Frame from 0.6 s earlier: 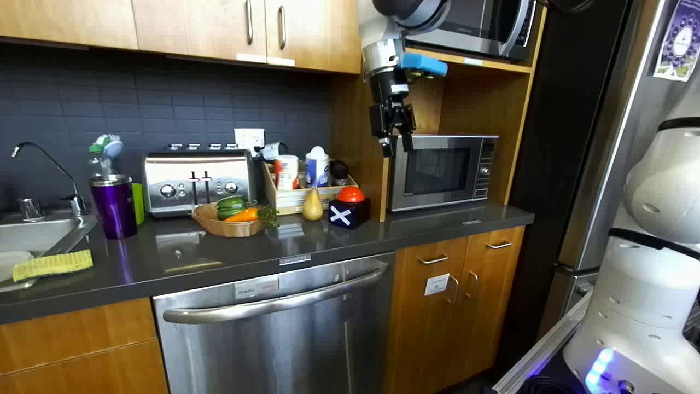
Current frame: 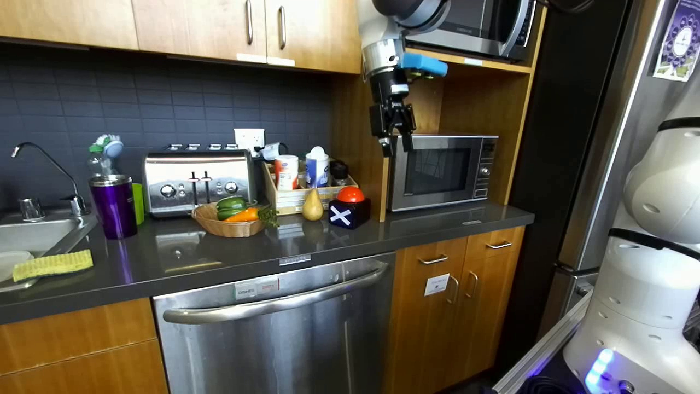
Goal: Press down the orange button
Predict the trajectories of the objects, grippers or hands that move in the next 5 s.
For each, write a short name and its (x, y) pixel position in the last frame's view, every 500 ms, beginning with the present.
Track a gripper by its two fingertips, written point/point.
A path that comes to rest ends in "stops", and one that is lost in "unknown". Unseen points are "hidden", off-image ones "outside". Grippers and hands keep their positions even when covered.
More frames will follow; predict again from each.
gripper: (408, 151)/(390, 156) (392, 160)/(374, 165) (378, 182)/(363, 190) (366, 187)/(353, 197) (355, 181)/(345, 190) (349, 186)/(346, 190) (350, 185)/(349, 185) (352, 186)/(352, 186) (339, 177)/(339, 177) (331, 164)/(330, 164) (364, 147)/(364, 147)

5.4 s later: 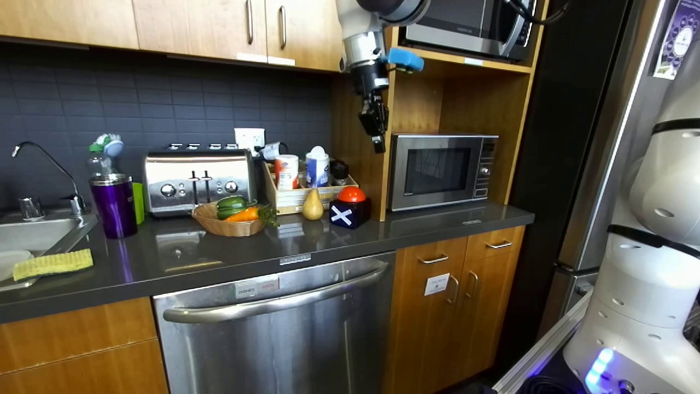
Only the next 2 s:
gripper: (381, 152)/(380, 152) (406, 156)/(406, 156) (435, 148)/(435, 148) (449, 138)/(448, 139) (451, 138)/(446, 140)

